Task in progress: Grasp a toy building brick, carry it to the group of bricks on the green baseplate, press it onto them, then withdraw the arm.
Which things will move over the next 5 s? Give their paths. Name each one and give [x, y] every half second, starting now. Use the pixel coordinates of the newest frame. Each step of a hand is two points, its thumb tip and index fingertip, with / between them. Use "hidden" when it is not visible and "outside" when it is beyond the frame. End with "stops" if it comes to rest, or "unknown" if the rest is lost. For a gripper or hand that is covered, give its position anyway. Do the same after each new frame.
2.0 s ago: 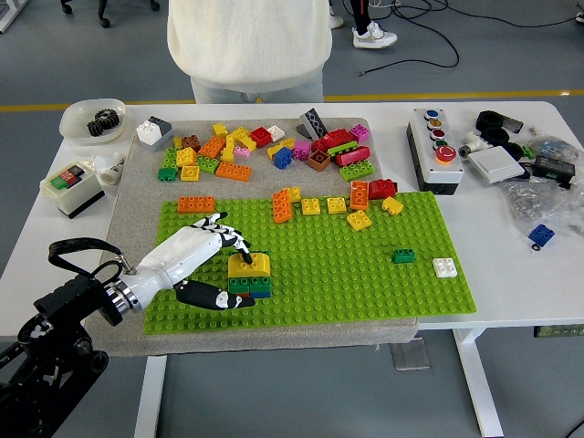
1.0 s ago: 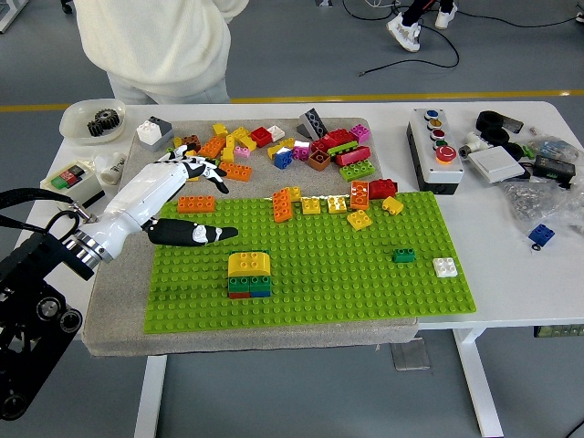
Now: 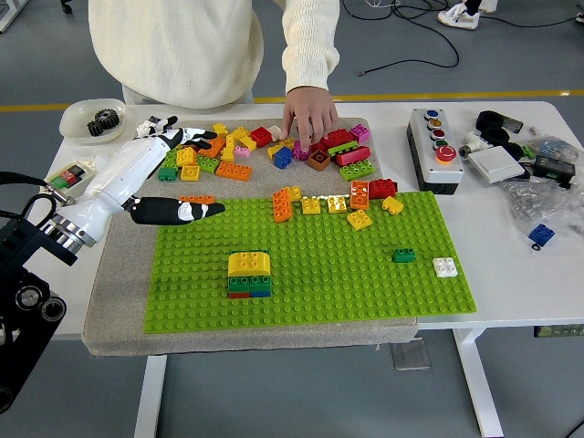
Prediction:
blue square brick: [283, 158] [263, 153] [219, 222] [207, 238] stops
magenta square brick: [301, 151] [294, 150] [285, 156] stops
white and black robot hand: [224, 208]/[211, 147] [223, 204]/[209, 145] [218, 202]/[203, 143] [217, 202]/[202, 143] [212, 197]/[196, 141] [209, 195]/[191, 141] [200, 208]/[194, 173] [202, 229]/[206, 195] [206, 234]/[214, 194] [213, 204]/[213, 192] [217, 212]/[217, 201]
human hand on the right: [283, 138]/[305, 151] [259, 143]/[266, 149] [217, 214]/[216, 226] [218, 214]/[220, 237] [236, 137]/[239, 154] [250, 57]/[259, 64] outside outside outside outside outside

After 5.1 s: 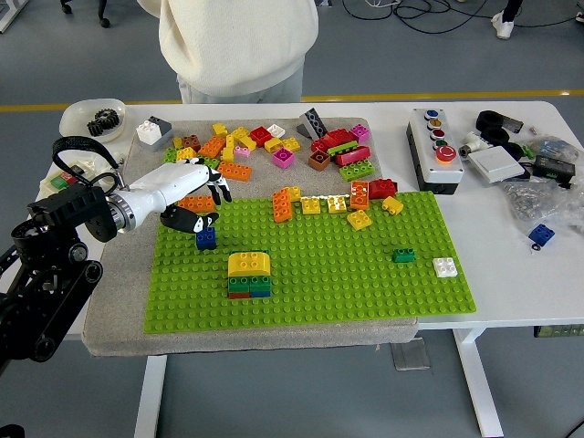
white and black robot hand: [218, 215]/[218, 203] [209, 236]/[217, 210] [210, 245]/[213, 219] [207, 250]/[209, 222] [206, 251]/[207, 222] [204, 250]/[205, 224] [204, 251]/[203, 227] [203, 249]/[203, 226] stops
human hand on the right: outside [314, 36]/[316, 41] outside outside outside outside outside [314, 17]/[323, 19] outside outside outside

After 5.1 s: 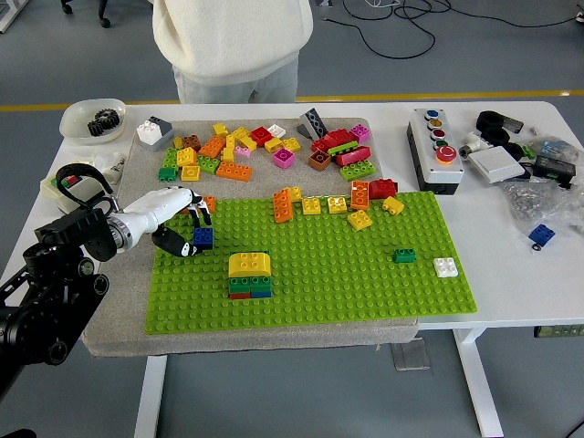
blue square brick: [203, 238] [204, 231] [200, 228] [195, 230] stops
white and black robot hand: [201, 250]/[198, 227] [203, 241]/[199, 220] [199, 236]/[195, 215] [199, 234]/[196, 216] [202, 231]/[202, 218] [202, 233]/[205, 216] [201, 237]/[206, 215] [197, 240]/[203, 216] [195, 244]/[200, 217] stops

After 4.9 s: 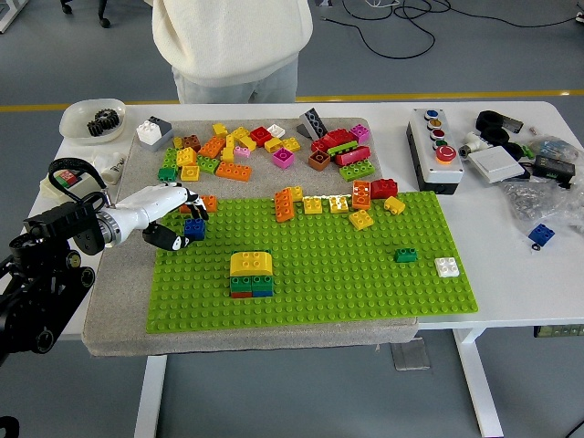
white and black robot hand: [193, 240]/[197, 219] [193, 241]/[198, 222] [191, 235]/[194, 215] [189, 230]/[191, 214] [188, 235]/[186, 217] [187, 226]/[184, 213] [186, 217]/[182, 211] [185, 219]/[182, 212] [185, 229]/[187, 216] [186, 238]/[189, 220] [184, 238]/[188, 208]
human hand on the right: outside outside outside outside [278, 116]/[282, 129] [195, 218]/[193, 244] [201, 223]/[200, 246] [216, 204]/[217, 224] [288, 90]/[287, 100] outside outside
human hand on the left: outside outside outside outside [158, 80]/[160, 89] [200, 110]/[201, 116] [204, 116]/[194, 119] [203, 116]/[193, 119] [202, 116]/[192, 119] [190, 94]/[188, 100] outside

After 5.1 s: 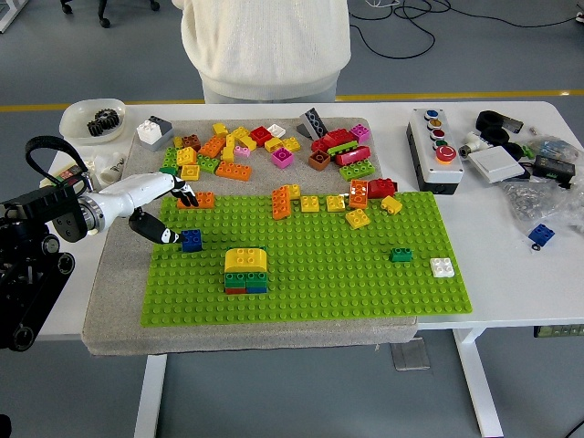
white and black robot hand: [183, 238]/[188, 205] [186, 246]/[191, 215] [189, 250]/[193, 218] [188, 245]/[189, 220] [187, 246]/[187, 224] [188, 250]/[189, 225] [192, 253]/[191, 226] [195, 254]/[193, 227] [194, 252]/[193, 227] stops

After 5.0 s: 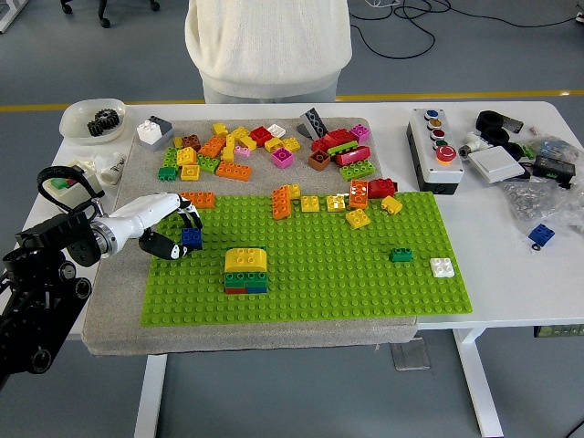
blue square brick: [192, 239] [190, 231] [187, 225] [186, 219] [185, 216] [183, 213] [182, 211] [179, 211] [181, 212] [189, 216] [193, 222]
white and black robot hand: [192, 248]/[190, 228] [190, 242]/[187, 221] [188, 236]/[185, 215] [187, 231]/[183, 208] [185, 228]/[182, 205] [184, 225]/[181, 202] [182, 223]/[180, 201] [179, 223]/[177, 200] [180, 224]/[180, 200] [187, 228]/[188, 204] [192, 235]/[193, 209]

